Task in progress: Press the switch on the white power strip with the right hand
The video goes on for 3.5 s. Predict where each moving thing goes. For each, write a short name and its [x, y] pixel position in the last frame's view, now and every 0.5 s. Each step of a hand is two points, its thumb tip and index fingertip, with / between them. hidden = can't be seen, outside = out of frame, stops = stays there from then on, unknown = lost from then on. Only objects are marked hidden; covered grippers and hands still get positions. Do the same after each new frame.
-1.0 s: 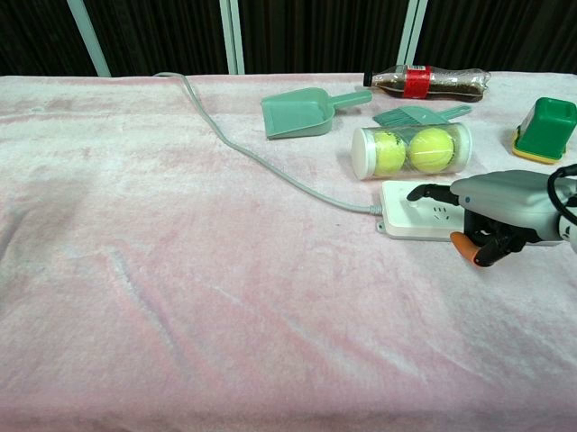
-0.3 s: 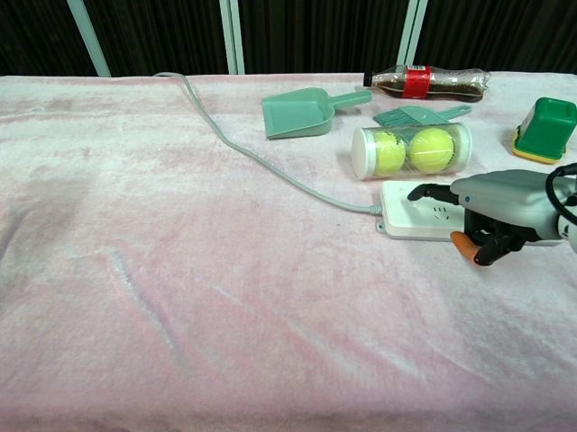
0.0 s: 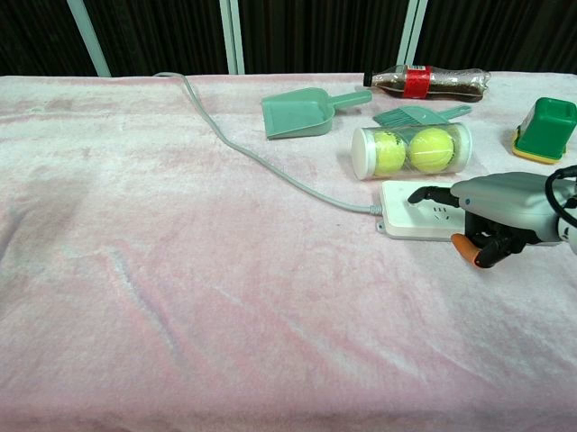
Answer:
five-fingered robot hand: [454, 237]/[410, 201] [457, 239]/[413, 201] [455, 239]/[412, 202] [455, 239]/[411, 202] [454, 227]/[412, 194] [454, 181]/[418, 166] outside outside

